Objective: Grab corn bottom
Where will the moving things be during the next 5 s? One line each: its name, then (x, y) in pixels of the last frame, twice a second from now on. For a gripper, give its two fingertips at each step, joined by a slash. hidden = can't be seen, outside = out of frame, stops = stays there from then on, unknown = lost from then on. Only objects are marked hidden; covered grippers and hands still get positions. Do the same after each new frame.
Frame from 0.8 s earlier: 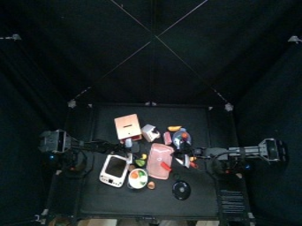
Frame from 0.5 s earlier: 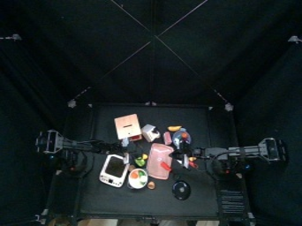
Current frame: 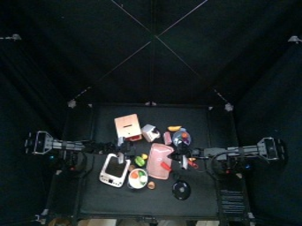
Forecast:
robot's right gripper: (169, 156)/(169, 156) (171, 158)/(171, 158) (168, 157)/(168, 157) (161, 159)/(162, 157) (175, 164)/(176, 160) (184, 159)/(188, 153) (187, 160)/(192, 155) (188, 162)/(194, 155) (188, 162)/(194, 155) (190, 163)/(196, 156) (189, 165)/(195, 158)

